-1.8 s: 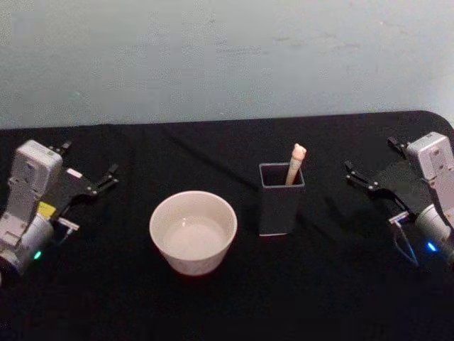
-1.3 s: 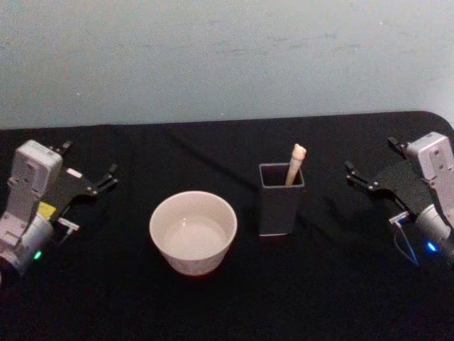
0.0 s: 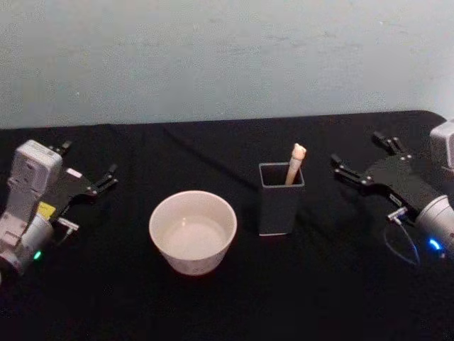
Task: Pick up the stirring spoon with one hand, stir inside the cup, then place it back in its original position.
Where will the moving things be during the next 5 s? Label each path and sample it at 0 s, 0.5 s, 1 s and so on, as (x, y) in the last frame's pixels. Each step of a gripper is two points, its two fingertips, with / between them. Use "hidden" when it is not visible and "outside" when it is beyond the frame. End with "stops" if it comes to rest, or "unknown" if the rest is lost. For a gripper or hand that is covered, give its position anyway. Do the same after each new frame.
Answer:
metal spoon with cream handle: (289, 183) (289, 183) (289, 183) (289, 183) (289, 183) (289, 183) (286, 180) (288, 159) (295, 125) (270, 140) (238, 167)
robot's right gripper: (336, 159)/(375, 138) (304, 166)/(338, 145) (283, 161)/(315, 141) (278, 163)/(309, 143) (280, 161)/(306, 145) (289, 156)/(299, 149) (286, 156)/(293, 151) (291, 131)/(299, 124) (304, 93)/(312, 85) (276, 88)/(284, 81) (224, 135)/(231, 125)

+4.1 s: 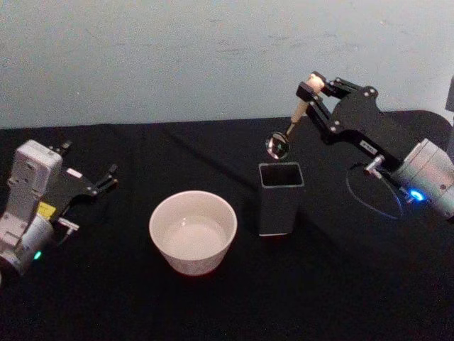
metal spoon with cream handle: (296, 118) (264, 145) (232, 172) (200, 200) (198, 203) (214, 204) (198, 224) (198, 213) (200, 205) (197, 211) (194, 218)
robot's right gripper: (304, 87)/(313, 79) (261, 99)/(268, 91) (217, 144)/(224, 135) (198, 178)/(203, 168) (193, 184)/(198, 175) (209, 184)/(215, 174) (196, 207)/(202, 196) (189, 188)/(195, 178) (202, 177)/(208, 168) (214, 193)/(220, 183) (192, 203)/(198, 193)

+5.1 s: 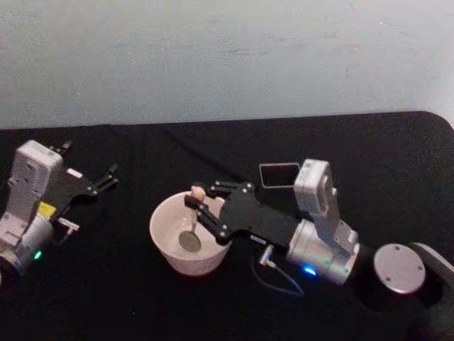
metal spoon with cream handle: (194, 220) (205, 212) (216, 205) (212, 217) (196, 217) (197, 200) (212, 196) (203, 214) (192, 219) (193, 203) (203, 188)
robot's right gripper: (189, 197)/(196, 187) (199, 176)/(206, 167) (210, 173)/(217, 165) (213, 197)/(220, 188) (186, 198)/(192, 188) (194, 175)/(200, 166) (207, 172)/(214, 163) (211, 193)/(217, 184) (180, 202)/(186, 192) (190, 177)/(197, 169) (197, 172)/(204, 163)

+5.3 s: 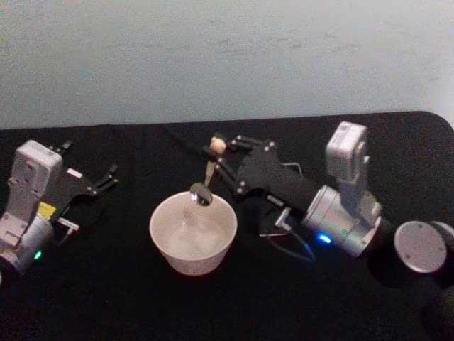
metal spoon with cream handle: (209, 173) (253, 124) (289, 130) (295, 147) (288, 166) (281, 182) (278, 189) (280, 191) (283, 190) (288, 186) (290, 183)
robot's right gripper: (210, 147)/(217, 138) (259, 98)/(268, 88) (298, 104)/(306, 94) (300, 121)/(307, 112) (289, 140)/(296, 132) (281, 156)/(287, 149) (279, 164)/(286, 158) (282, 166)/(289, 160) (278, 168)/(291, 156) (270, 175)/(298, 150) (270, 168)/(302, 139)

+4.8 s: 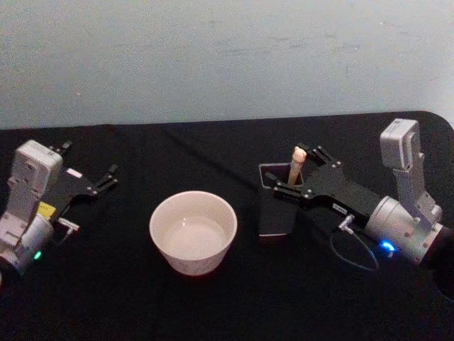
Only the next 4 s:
robot's right gripper: (269, 177)/(300, 149) (290, 121)/(328, 95) (325, 132)/(367, 117) (314, 168)/(353, 151) stops

